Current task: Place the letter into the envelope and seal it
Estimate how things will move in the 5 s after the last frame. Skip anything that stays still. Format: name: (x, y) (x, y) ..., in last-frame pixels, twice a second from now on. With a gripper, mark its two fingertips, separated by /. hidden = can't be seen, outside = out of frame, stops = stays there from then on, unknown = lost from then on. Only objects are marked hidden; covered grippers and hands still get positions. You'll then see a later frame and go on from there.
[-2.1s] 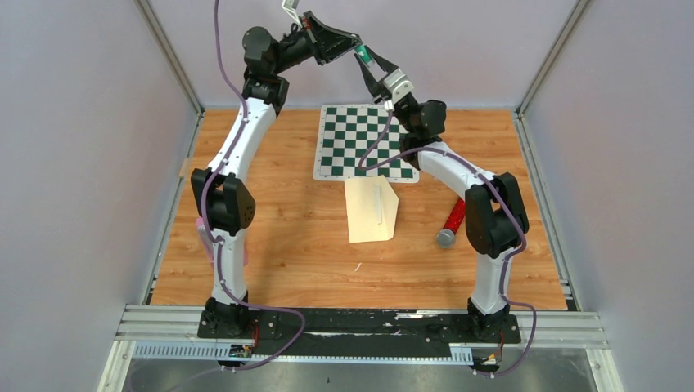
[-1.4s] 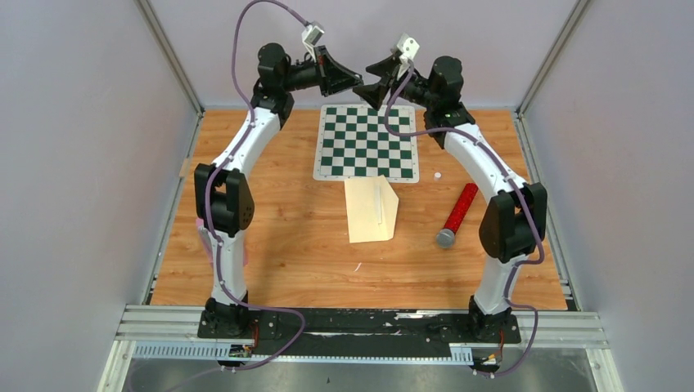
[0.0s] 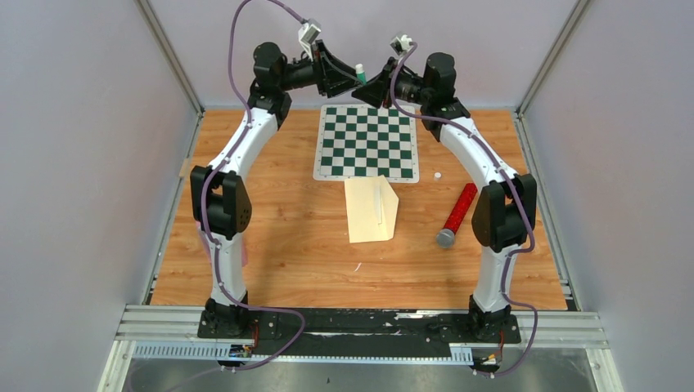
green and white glue stick: (360, 76) (360, 74) (357, 75) (356, 72) (357, 70) (359, 72) (355, 74) (355, 78) (355, 75) (353, 62) (352, 56)
robot's left gripper: (360, 74)/(363, 82) (360, 72)/(362, 79) (360, 72)/(362, 77) (361, 72)/(362, 75) (360, 70)/(362, 72) (361, 67)/(363, 69) (356, 70)/(357, 73) (358, 76)/(359, 79) (359, 75)/(359, 78) (354, 59)/(358, 61) (346, 52)/(350, 53)
robot's right gripper: (352, 94)/(355, 90) (350, 91)/(353, 88) (348, 93)/(350, 90) (347, 89)/(349, 85) (345, 84)/(350, 81) (343, 89)/(356, 79) (373, 102)/(377, 90) (352, 103)/(352, 93) (352, 94)/(352, 92) (347, 79)/(350, 76) (344, 74)/(359, 64)

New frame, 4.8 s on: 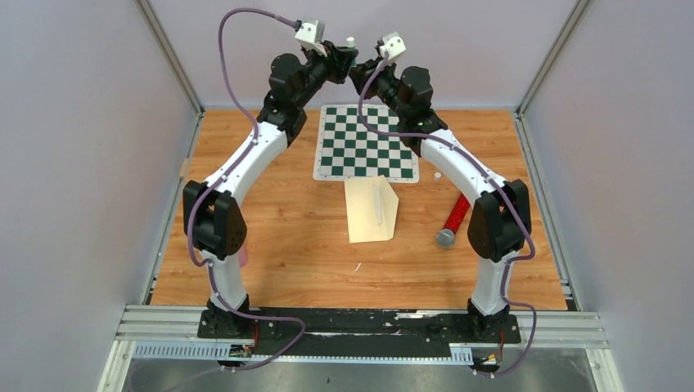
green and white glue stick: (351, 53) (353, 62) (356, 72) (358, 75) (353, 64) (342, 58) (346, 69) (349, 73) (348, 70) (345, 60) (340, 60)
robot's left gripper: (350, 49)/(355, 50) (348, 63)/(350, 65) (360, 73)/(360, 76) (360, 71)/(360, 74) (355, 63)/(358, 65) (344, 55)/(349, 56) (346, 67)/(348, 70) (351, 69)/(352, 72) (351, 70)/(352, 73) (350, 57)/(353, 58) (338, 59)/(342, 60)
robot's right gripper: (348, 69)/(353, 66) (366, 89)/(373, 75) (354, 94)/(355, 83) (352, 90)/(352, 87) (349, 81)/(353, 78) (344, 76)/(357, 66) (364, 94)/(368, 81) (348, 97)/(348, 86) (347, 89)/(347, 87) (346, 77)/(349, 74) (343, 66)/(348, 62)

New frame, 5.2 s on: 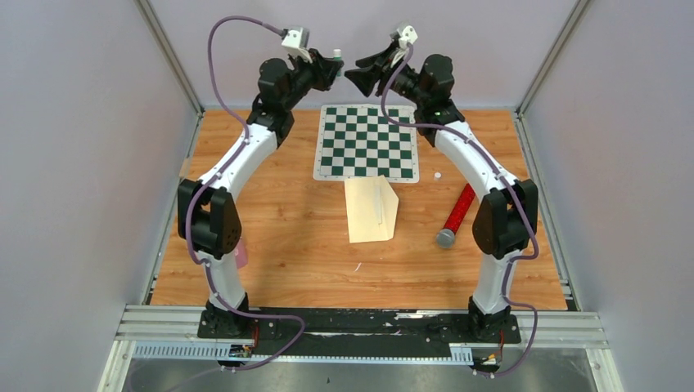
green and white glue stick: (338, 63) (336, 86) (333, 115) (337, 119) (337, 120) (337, 120) (337, 121) (337, 122) (336, 124) (347, 131) (350, 128)
robot's left gripper: (336, 60)/(340, 61) (338, 81)/(340, 84) (336, 114)/(338, 117) (340, 119)/(341, 122) (340, 122)/(342, 125) (340, 122)/(342, 124) (340, 122)/(342, 124) (338, 126)/(340, 129) (341, 129)/(341, 134) stops
robot's right gripper: (347, 72)/(357, 62) (402, 99)/(413, 90) (427, 169)/(439, 162) (431, 176)/(442, 170) (431, 176)/(439, 171) (433, 176)/(439, 172) (433, 180)/(438, 177) (422, 161)/(427, 159) (396, 130)/(397, 124) (368, 129)/(369, 121) (361, 131)/(362, 123)

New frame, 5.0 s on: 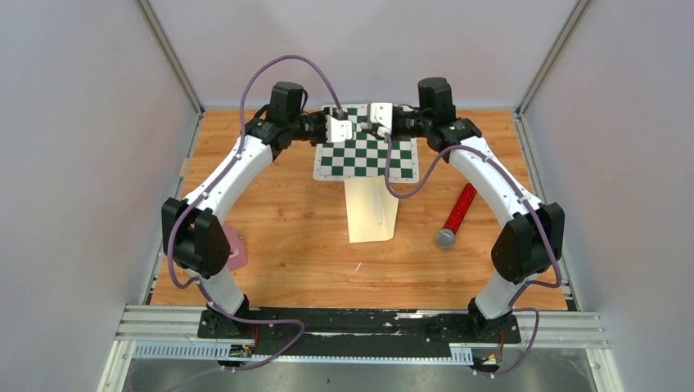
green and white glue stick: (350, 128) (352, 126) (352, 123) (352, 121) (351, 119) (351, 120) (351, 119) (343, 127) (332, 137) (319, 157) (297, 202)
small white cap: hidden hidden hidden hidden hidden hidden hidden hidden (337, 136) (324, 151) (301, 191)
robot's left gripper: (346, 127)/(346, 132) (348, 125)/(348, 130) (349, 125)/(349, 130) (349, 124)/(350, 129) (348, 122)/(349, 127) (348, 121)/(349, 126) (350, 121)/(350, 127) (350, 120)/(350, 125) (340, 130)/(341, 135) (318, 153)/(321, 155) (299, 204)/(302, 203)
robot's right gripper: (361, 131)/(362, 123) (359, 130)/(359, 123) (356, 131)/(357, 123) (355, 127)/(356, 119) (354, 125)/(354, 118) (354, 125)/(354, 118) (353, 127)/(353, 119) (350, 125)/(352, 118) (378, 127)/(386, 108) (400, 142)/(416, 137) (411, 173)/(422, 177)

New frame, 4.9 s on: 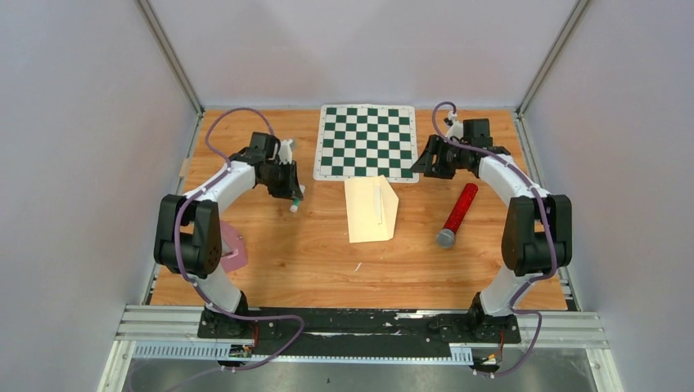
green and white glue stick: (297, 199) (298, 221) stops
small white cap: (301, 188) (301, 211) stops
robot's left gripper: (298, 198)/(302, 198) (298, 221)/(302, 220) (296, 223)/(303, 222) (295, 187)/(307, 186) (354, 186)/(354, 186) stops
robot's right gripper: (410, 170)/(422, 174) (411, 193)/(417, 196) (407, 200)/(412, 202) (404, 201)/(408, 203) (394, 201)/(398, 204) (378, 203)/(381, 205) (371, 206)/(373, 207) (365, 208)/(366, 208) (362, 203)/(363, 203) (362, 203)/(363, 203) (364, 210)/(364, 210)

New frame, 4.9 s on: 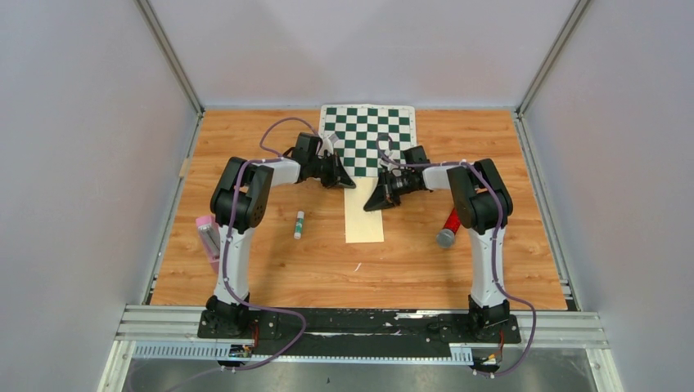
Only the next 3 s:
robot's left gripper: (354, 186)/(354, 186) (355, 185)/(355, 185) (355, 185)/(355, 185) (356, 185)/(356, 185) (356, 185)/(356, 185) (350, 177)/(354, 176) (276, 82)/(299, 89)
robot's right gripper: (364, 209)/(364, 209) (361, 215)/(362, 215) (362, 206)/(362, 206) (363, 200)/(363, 201) (366, 210)/(366, 211) (372, 171)/(373, 171) (444, 65)/(477, 63)

